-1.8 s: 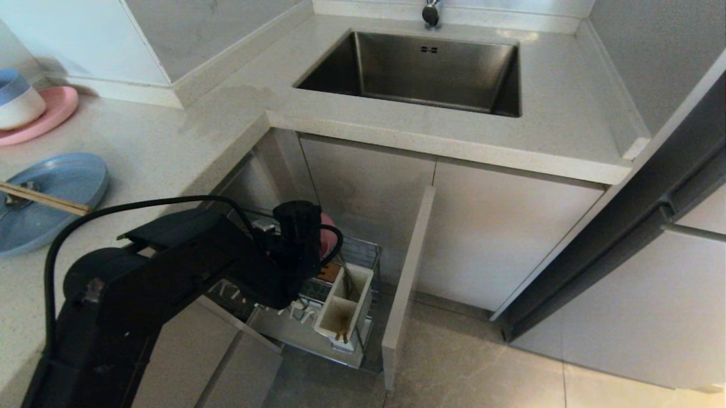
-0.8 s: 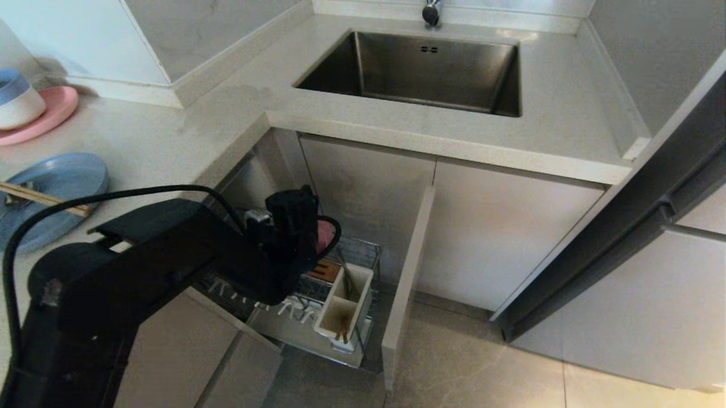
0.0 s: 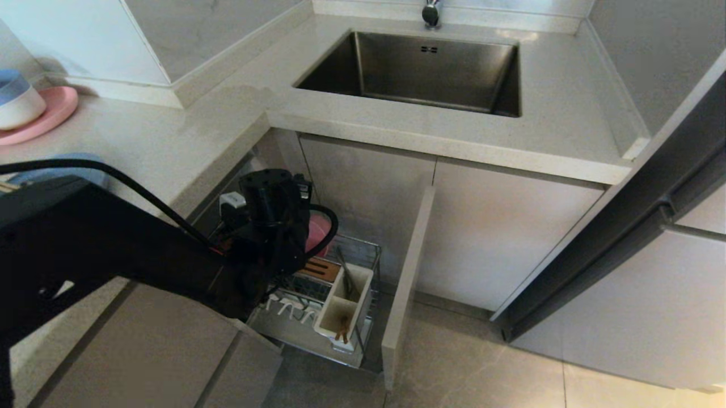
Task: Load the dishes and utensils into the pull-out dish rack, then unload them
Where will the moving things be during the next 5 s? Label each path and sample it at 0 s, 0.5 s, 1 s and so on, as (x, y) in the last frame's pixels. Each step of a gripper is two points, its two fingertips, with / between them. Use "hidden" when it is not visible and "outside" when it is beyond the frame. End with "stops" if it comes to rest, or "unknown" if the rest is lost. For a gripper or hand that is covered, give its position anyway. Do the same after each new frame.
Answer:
robot's left gripper: (296, 202)/(300, 176) (292, 195)/(293, 194) (254, 147)/(256, 146) (61, 27)/(63, 26) (12, 65)/(14, 64) (24, 125)/(26, 124) outside/(16, 144) outside/(44, 156) outside/(39, 158) (4, 207)/(60, 157) (17, 209)/(71, 158)

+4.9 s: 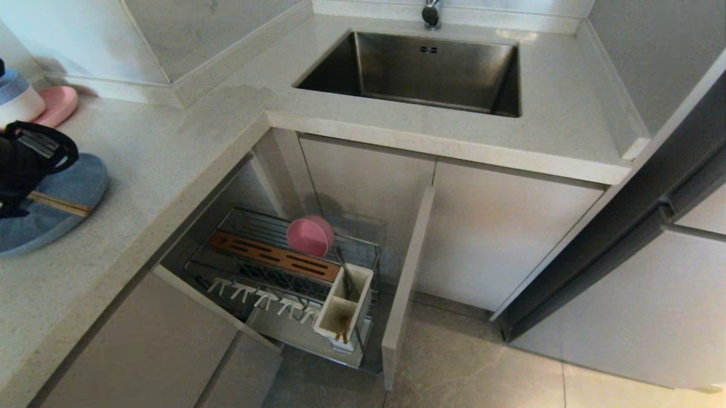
wooden chopsticks: (42, 198) (42, 198) (42, 198) (42, 198) (45, 195) (47, 193) (46, 195) (46, 197) (74, 253) (116, 338) (195, 335)
robot's left gripper: (15, 209)/(69, 158) (21, 211)/(73, 159) (24, 216)/(74, 164) (29, 215)/(70, 173) (52, 197)/(56, 192) (48, 195)/(53, 190) (9, 145)/(15, 139) (66, 155)/(72, 149) (107, 269)/(115, 262) (156, 342)/(165, 336) (243, 337)/(251, 332)

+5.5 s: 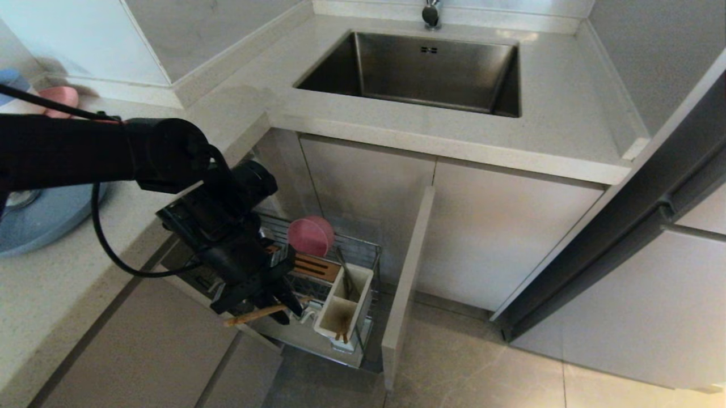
wooden chopsticks: (269, 311) (282, 318) (295, 320) (307, 321) (319, 321) (326, 318) (330, 319) (334, 322) (338, 327) stops
robot's left gripper: (290, 318)/(296, 315) (303, 325)/(309, 322) (311, 328)/(317, 325) (319, 329)/(324, 326) (328, 329)/(333, 326) (334, 324)/(339, 321) (338, 325)/(342, 322) (339, 326)/(344, 323) (329, 331)/(351, 319) (319, 326)/(358, 304) (307, 314)/(352, 289)

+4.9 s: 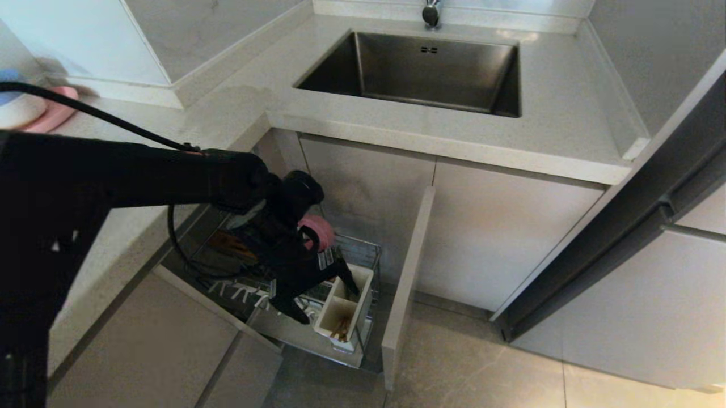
robot's left gripper: (309, 318)/(356, 292) (309, 292)/(321, 286) (221, 252)/(222, 251) outside outside outside outside outside/(4, 210) outside/(24, 207) outside/(30, 204) outside/(40, 205)

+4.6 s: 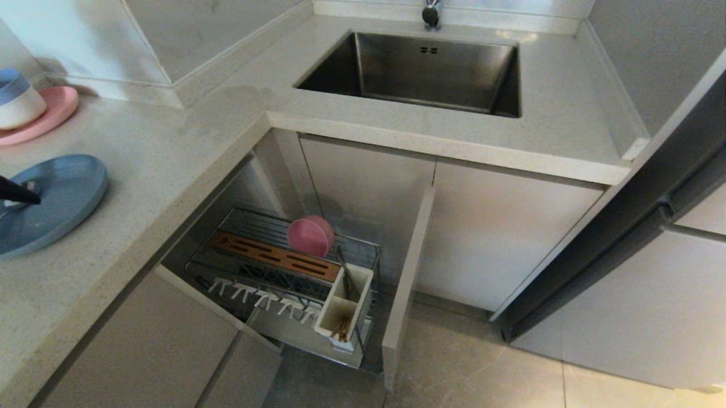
metal spoon: (11, 204) (9, 204) (6, 203) (4, 207) (9, 215) (21, 201) (25, 192) (26, 190) (22, 182) (75, 223) (142, 256)
blue plate: (40, 205) (37, 205) (31, 203) (26, 201) (30, 199) (40, 195) stops
robot's left gripper: outside/(31, 203) outside/(43, 206) outside/(52, 209) outside/(53, 210) (18, 228)/(23, 225) (20, 222)/(21, 221) (11, 204)/(12, 203) (8, 203)/(9, 202) outside (56, 233)/(58, 232) (140, 257)/(141, 257)

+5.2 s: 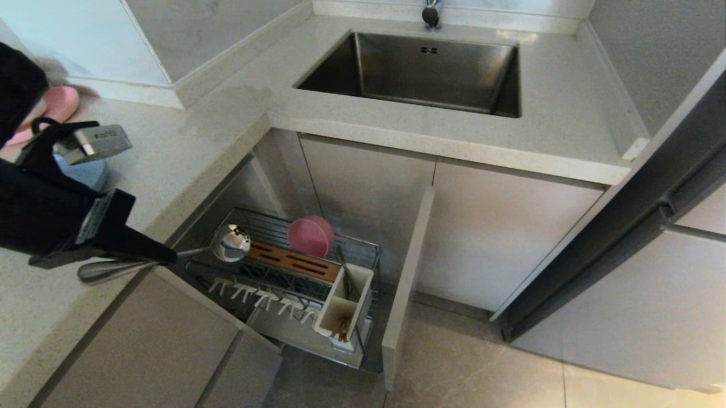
metal spoon: (172, 256) (220, 252) (263, 253) (290, 261) (312, 271) (325, 278) (334, 280) (340, 282) hidden hidden (348, 282)
robot's left gripper: (170, 258)/(171, 258) (220, 254)/(221, 254) (267, 251)/(268, 252) (294, 262)/(295, 262) (314, 273)/(315, 273) (327, 278)/(328, 278) (335, 283)/(336, 283) (342, 285)/(343, 285) (347, 286)/(348, 286) (347, 283)/(348, 283) (335, 250)/(336, 250)

